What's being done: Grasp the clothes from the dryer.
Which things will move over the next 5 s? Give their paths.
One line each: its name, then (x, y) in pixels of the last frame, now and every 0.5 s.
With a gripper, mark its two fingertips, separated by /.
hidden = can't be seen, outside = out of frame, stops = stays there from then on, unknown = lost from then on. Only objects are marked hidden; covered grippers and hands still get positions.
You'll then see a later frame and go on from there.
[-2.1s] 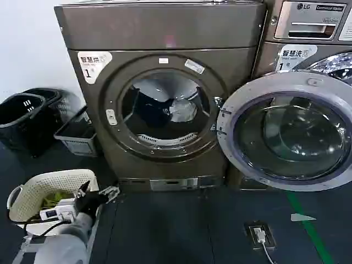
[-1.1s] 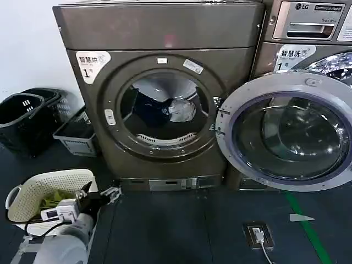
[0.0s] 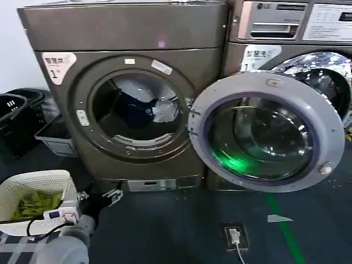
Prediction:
navy blue garment: (136, 111) (134, 111) (133, 112) (133, 114) (134, 117) (133, 121) (132, 126) (130, 132) (128, 139) (127, 145) (126, 153)
robot's left gripper: (105, 176)/(126, 175) (107, 176)/(128, 175) (111, 174)/(132, 173) (113, 172)/(134, 172) (115, 171)/(136, 172) (116, 171)/(137, 172) (116, 171)/(137, 172) (116, 171)/(137, 172) (117, 170)/(138, 171) (118, 168)/(139, 169) (118, 168)/(139, 169)

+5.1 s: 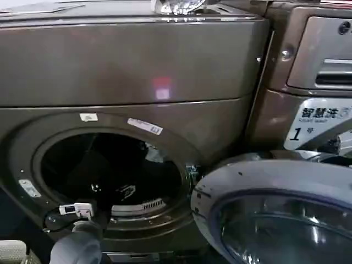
navy blue garment: (125, 155) (124, 164) hidden hidden hidden hidden hidden hidden hidden hidden hidden
robot's left gripper: (118, 168)/(139, 169) (119, 167)/(139, 168) (118, 167)/(139, 168) (121, 162)/(141, 163) (127, 148)/(146, 149) (134, 134)/(152, 134) (141, 125)/(158, 126) (147, 124)/(162, 126) (157, 128)/(170, 134) (162, 135)/(171, 146) (160, 142)/(163, 156)

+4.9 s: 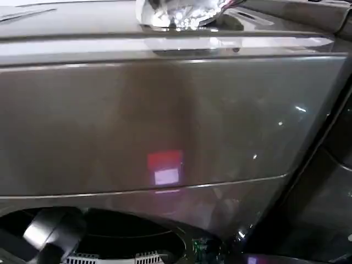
robot's left gripper: (161, 140)/(166, 153) (156, 153)/(157, 167) (147, 170)/(146, 183) (142, 184)/(142, 186) (144, 182)/(144, 182) (144, 180)/(144, 180) (147, 178)/(147, 178) (161, 163)/(161, 163) (171, 135)/(171, 135) (160, 116)/(160, 116) (144, 109)/(144, 109)

